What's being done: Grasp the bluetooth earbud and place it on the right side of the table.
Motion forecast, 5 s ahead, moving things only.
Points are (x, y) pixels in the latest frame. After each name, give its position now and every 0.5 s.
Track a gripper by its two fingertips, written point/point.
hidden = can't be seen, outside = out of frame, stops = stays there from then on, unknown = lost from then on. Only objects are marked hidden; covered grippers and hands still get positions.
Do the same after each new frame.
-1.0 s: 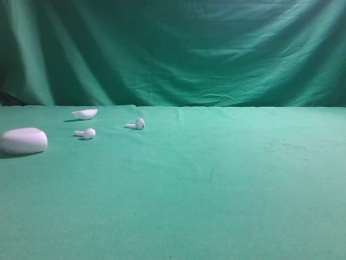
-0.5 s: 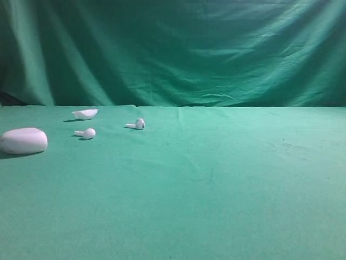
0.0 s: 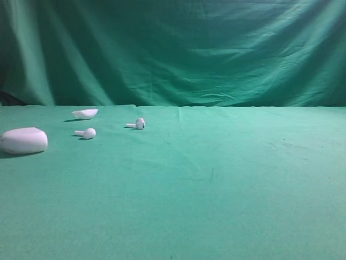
white bluetooth earbud: (137, 124) (137, 124) (137, 124) (137, 124) (137, 124) (137, 124) (138, 124) (150, 84) (213, 45) (332, 82) (344, 131)
black robot gripper: outside outside outside (169, 66)/(176, 67) (139, 93)/(158, 92) (125, 121)/(153, 117) (131, 129)/(148, 127) (146, 86)/(157, 87) (210, 46)/(218, 47) (331, 84)/(332, 84) (344, 138)/(345, 137)

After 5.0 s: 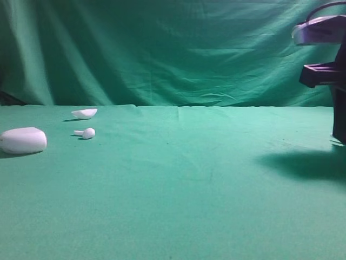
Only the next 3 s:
black robot gripper: (343, 143)/(345, 142) (331, 144)/(345, 142) outside outside outside outside outside

